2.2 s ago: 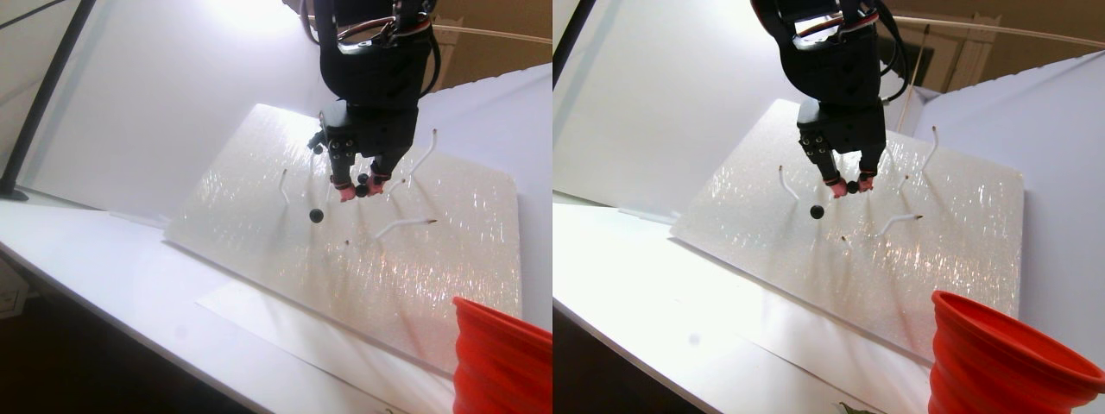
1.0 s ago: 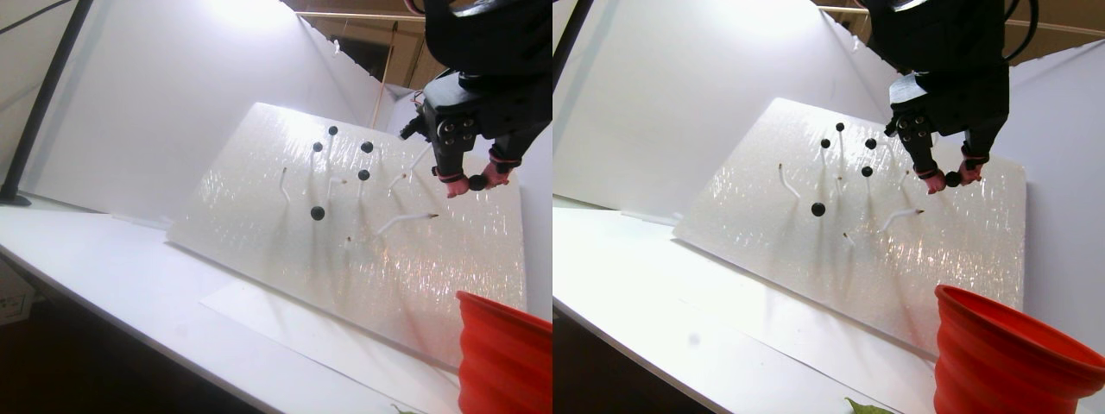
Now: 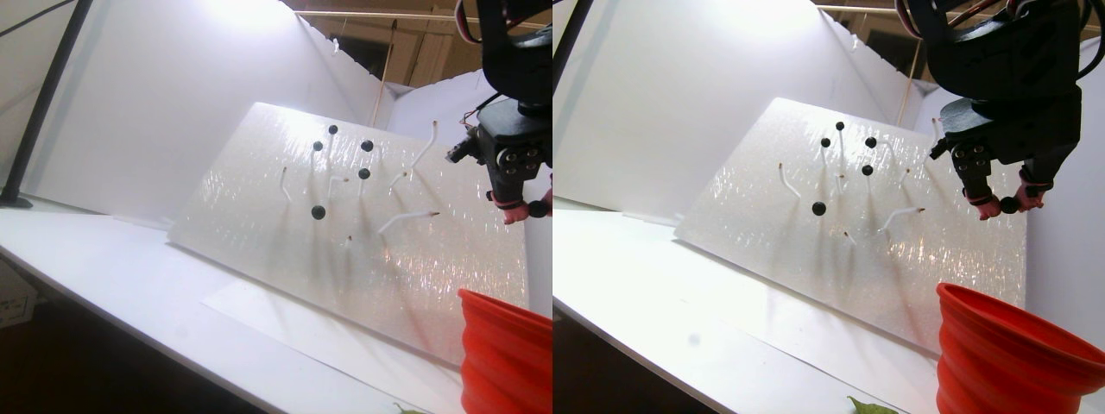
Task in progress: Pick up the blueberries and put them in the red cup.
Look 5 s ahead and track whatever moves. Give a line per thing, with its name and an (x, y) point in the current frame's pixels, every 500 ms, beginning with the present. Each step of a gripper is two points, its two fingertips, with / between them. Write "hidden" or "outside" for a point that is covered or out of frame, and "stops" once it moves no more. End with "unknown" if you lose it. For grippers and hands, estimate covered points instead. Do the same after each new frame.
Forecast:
black gripper with pink fingertips: (518, 216)/(552, 204) (514, 219)/(558, 207) (497, 216)/(537, 205) (457, 196)/(495, 186) (421, 178)/(456, 168) (394, 165)/(425, 158) (378, 159)/(409, 152) (367, 157)/(397, 151) (365, 161)/(395, 156) (360, 166)/(390, 161) (357, 170)/(386, 165)

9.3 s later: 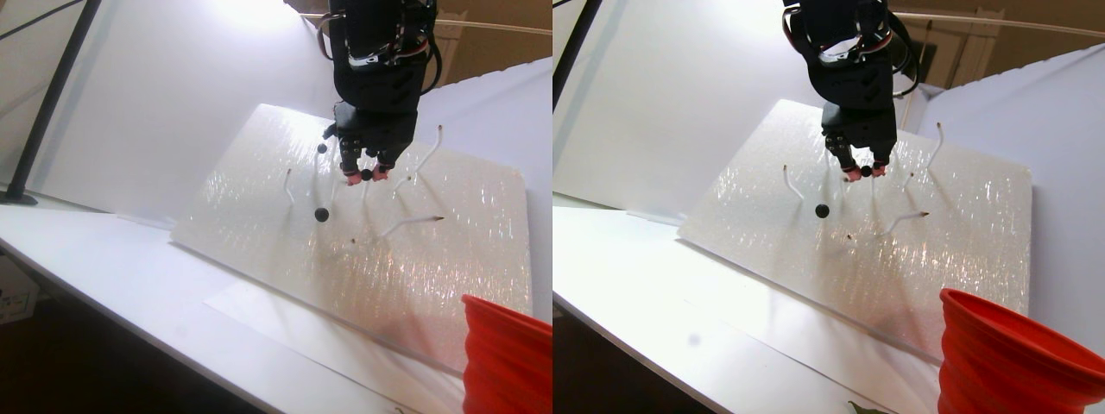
dark blueberry: (366, 174) (393, 176) (420, 177) (455, 177) (501, 174) (534, 193) hidden hidden hidden hidden hidden
black gripper with pink fingertips: (356, 179)/(378, 174) (382, 181)/(407, 175) (407, 183)/(435, 176) (441, 184)/(471, 175) (485, 183)/(518, 172) (517, 203)/(552, 190) (525, 223)/(566, 210) (513, 217)/(555, 205) (483, 195)/(523, 185) (439, 174)/(475, 164) (409, 157)/(442, 148)

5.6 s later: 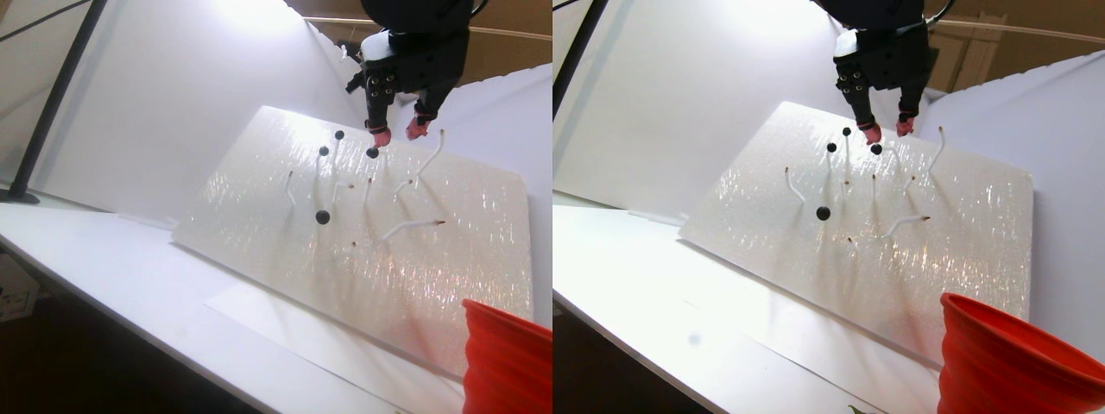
black gripper with pink fingertips: (383, 140)/(414, 133) (371, 143)/(402, 136) (368, 130)/(400, 123) (365, 131)/(395, 122) (365, 144)/(395, 137) (362, 147)/(391, 140) (361, 151)/(389, 143) (360, 154)/(386, 146) stops

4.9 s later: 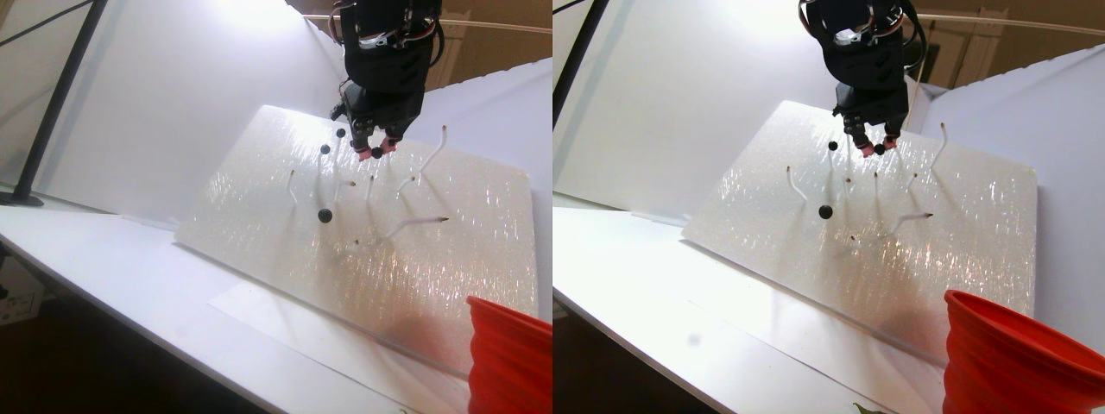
dark blueberry: (376, 154) (376, 159) (378, 152) (413, 149) (456, 147) (499, 145) (538, 181) hidden hidden hidden hidden
black gripper with pink fingertips: (366, 157)/(387, 148) (366, 162)/(389, 155) (366, 155)/(390, 147) (399, 153)/(426, 142) (440, 152)/(471, 139) (482, 152)/(516, 136) (519, 188)/(557, 174) (539, 210)/(578, 197) (544, 221)/(587, 207) (540, 223)/(587, 209) (502, 199)/(545, 187)

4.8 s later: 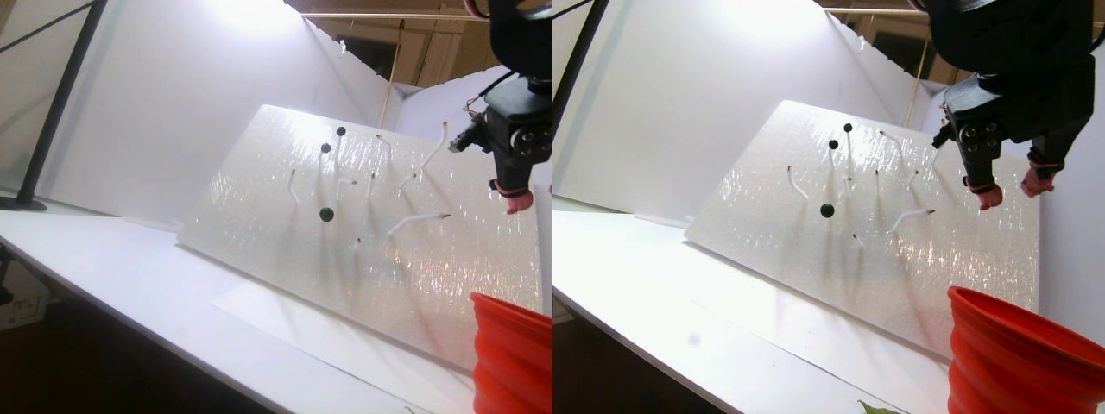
black gripper with pink fingertips: (520, 205)/(565, 193) (477, 190)/(516, 178) (433, 181)/(470, 173) (393, 171)/(426, 162) (363, 176)/(396, 167) (342, 179)/(375, 170) (332, 185)/(363, 177) (323, 191)/(354, 185) (317, 200)/(348, 193) (316, 208)/(345, 201) (314, 210)/(344, 205)

